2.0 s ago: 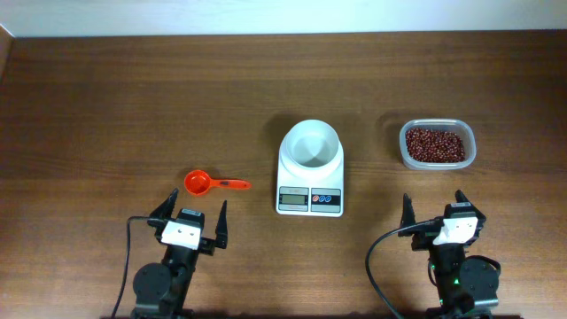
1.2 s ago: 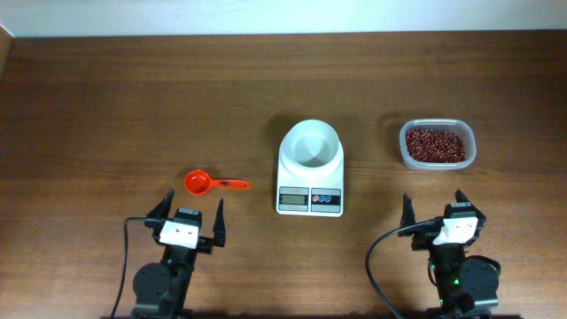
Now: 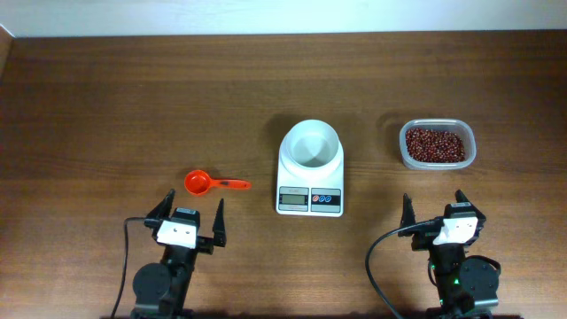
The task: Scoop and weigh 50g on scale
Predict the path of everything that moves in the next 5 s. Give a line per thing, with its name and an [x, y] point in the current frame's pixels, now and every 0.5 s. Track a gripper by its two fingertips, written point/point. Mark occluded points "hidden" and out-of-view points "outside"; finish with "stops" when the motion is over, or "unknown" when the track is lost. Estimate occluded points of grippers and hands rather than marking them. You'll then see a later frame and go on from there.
robot's left gripper: [175, 191]/[222, 200] [175, 191]/[222, 201] [173, 190]/[221, 200] [169, 196]/[218, 205] [167, 200]/[217, 210] [163, 198]/[214, 208] [170, 182]/[220, 193] [177, 183]/[225, 195] [177, 181]/[225, 192] [187, 178]/[232, 186] [204, 184]/[245, 195]

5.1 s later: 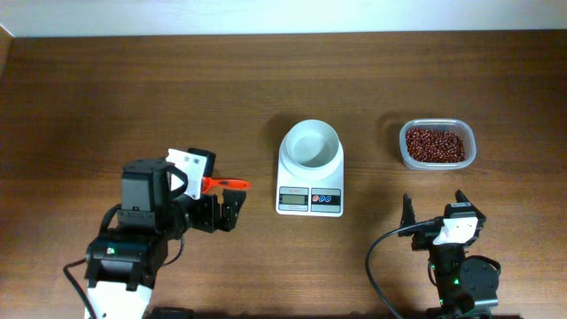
robot's left gripper: [203, 185]/[244, 195] [191, 186]/[235, 185] [185, 182]/[230, 179] [185, 181]/[230, 178] [185, 181]/[230, 178] [171, 201]/[216, 185] [172, 201]/[210, 174] [171, 207]/[208, 177] [173, 218]/[205, 184] [177, 202]/[194, 172] [192, 205]/[204, 183]

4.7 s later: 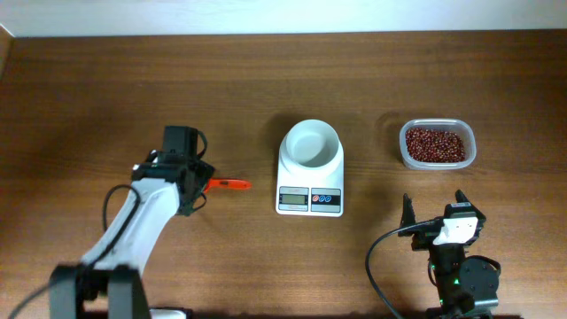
orange measuring scoop: [213, 183] [213, 183] [213, 183] [216, 184] [219, 185] [223, 186] [218, 172] [212, 174] [211, 191] [208, 208] [212, 222]
robot's left gripper: [186, 201]/[202, 174] [190, 201]/[200, 182] [193, 199]/[199, 187] [198, 197]/[202, 187] [201, 195]/[201, 195] [206, 195]/[206, 195] [199, 174]/[199, 174] [188, 175]/[188, 175] [190, 204]/[190, 204] [189, 228]/[189, 228] [192, 241]/[192, 241]

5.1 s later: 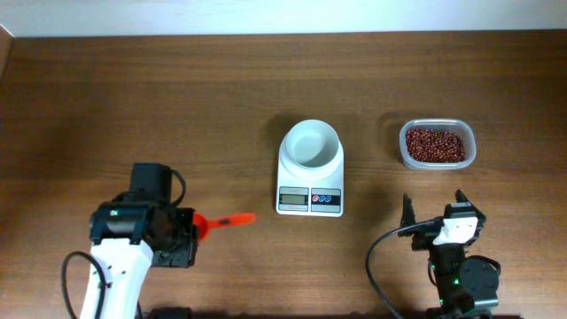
orange measuring scoop: [214, 224] [219, 216] [220, 214] [220, 213] [220, 213] [221, 210] [222, 208] stops
robot's left gripper: [196, 244]/[196, 244] [203, 236]/[203, 236] [202, 229]/[202, 229] [202, 231]/[202, 231] [202, 231]/[202, 230] [205, 222]/[205, 222] stops
robot's right gripper: [407, 195]/[456, 191] [407, 195]/[456, 191] [407, 195]/[456, 191] [406, 194]/[454, 190] [376, 209]/[411, 194] [375, 210]/[410, 195] [375, 210]/[410, 195] [375, 210]/[410, 195] [375, 209]/[410, 194] [361, 227]/[380, 211] [362, 223]/[379, 212]

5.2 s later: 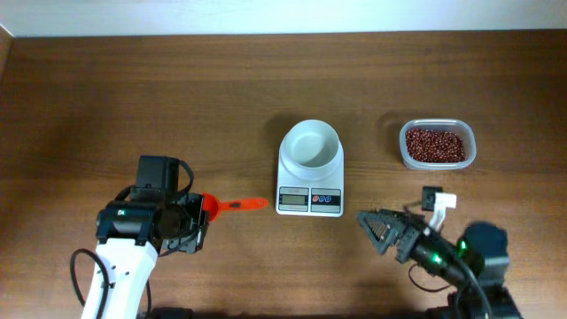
orange measuring scoop: [225, 206] [225, 206] [235, 212] [251, 217] [261, 222] [267, 222] stops
robot's left gripper: [208, 222]/[208, 222] [207, 222]/[207, 222] [215, 227]/[215, 227] [230, 229]/[230, 229] [240, 233]/[240, 233] [247, 236]/[248, 236] stops
robot's right gripper: [360, 213]/[379, 211] [336, 211]/[351, 215] [287, 234]/[301, 221] [279, 237]/[292, 224] [269, 225]/[282, 216] [272, 219]/[281, 217] [272, 223]/[278, 223] stops

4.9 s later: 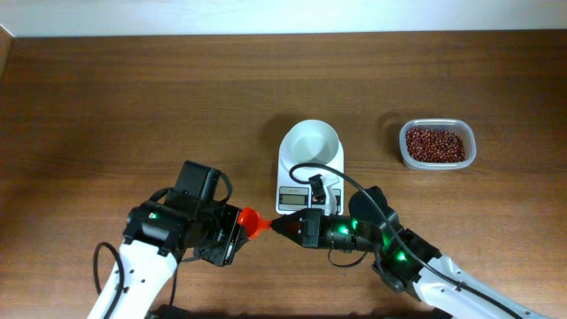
orange measuring scoop: [268, 225] [268, 226] [268, 226] [268, 226] [268, 226] [270, 229] [278, 236] [296, 236] [317, 223] [331, 208] [342, 197]
robot's left gripper: [248, 238]/[248, 238] [245, 237]/[245, 237] [244, 237]/[244, 236] [244, 237]/[244, 236] [245, 236]/[245, 236] [243, 239]/[246, 234] [232, 257]/[252, 213] [231, 257]/[251, 213] [232, 256]/[251, 213] [240, 213]/[251, 200] [265, 204]/[283, 197]
robot's right gripper: [274, 225]/[275, 225] [272, 226]/[275, 226] [272, 228]/[275, 228] [272, 228]/[275, 228] [272, 228]/[275, 228] [273, 228]/[274, 228] [284, 236]/[284, 236] [302, 241]/[302, 241] [325, 232]/[325, 232] [347, 213]/[347, 213] [353, 207]/[353, 207]

